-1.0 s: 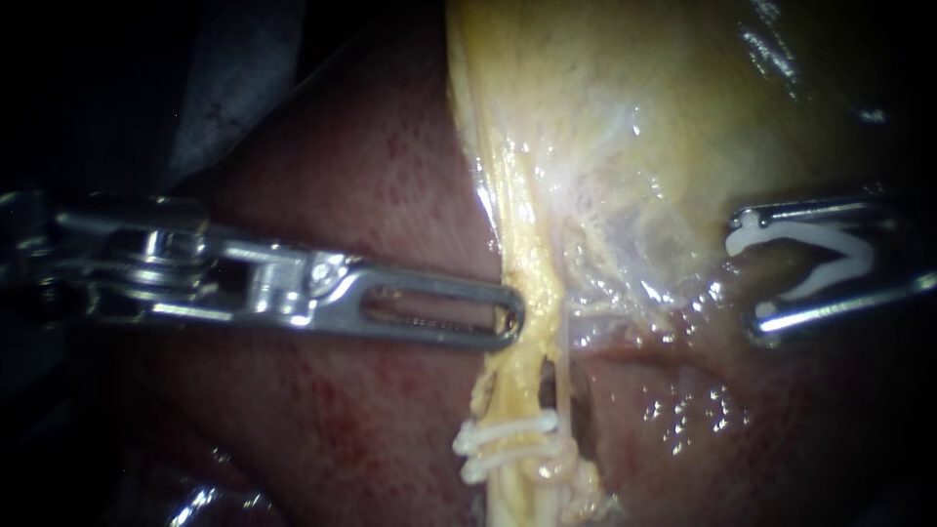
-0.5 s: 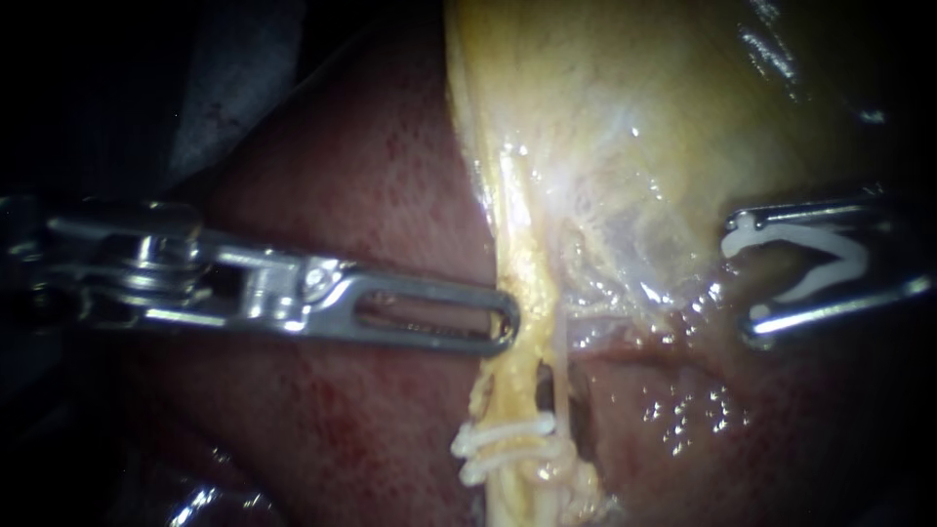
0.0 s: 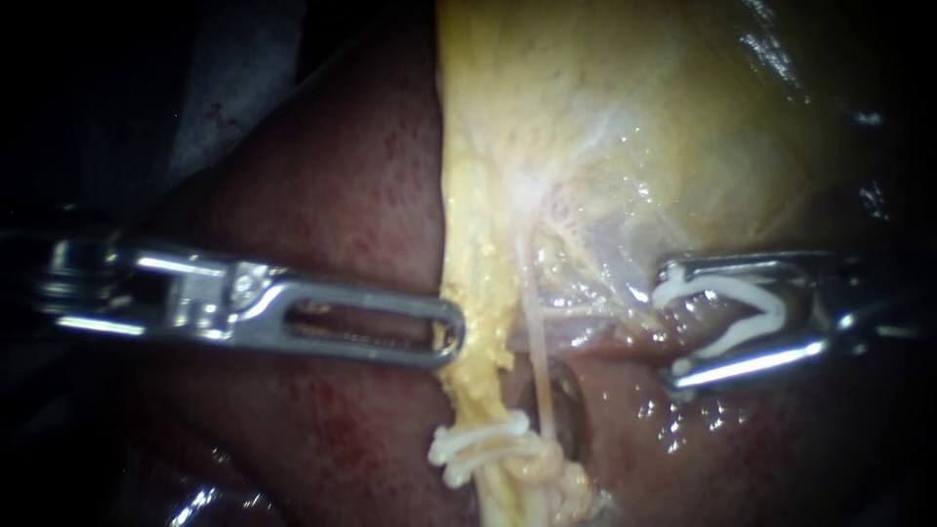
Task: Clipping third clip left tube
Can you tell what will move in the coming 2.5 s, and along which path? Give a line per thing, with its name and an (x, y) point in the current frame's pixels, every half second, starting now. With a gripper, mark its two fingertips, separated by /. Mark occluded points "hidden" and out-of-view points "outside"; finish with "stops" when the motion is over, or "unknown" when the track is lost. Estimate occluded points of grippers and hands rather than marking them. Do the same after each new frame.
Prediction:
white surgical clip: (720, 321) (629, 363) (539, 405) (479, 423) (446, 422) (439, 418)
yellow tube (cystic duct): (482, 381) (475, 384) (468, 388) (464, 391) stops
left gripper: (464, 331)/(457, 337) (453, 338)/(445, 343) (441, 345)/(434, 350) (441, 352)/(432, 356) (447, 354)/(438, 358) (449, 354)/(440, 359)
right gripper: (657, 272)/(666, 384) (567, 322)/(570, 427) (477, 372)/(473, 470) (424, 393)/(419, 482) (398, 391)/(386, 475) (391, 389)/(380, 466)

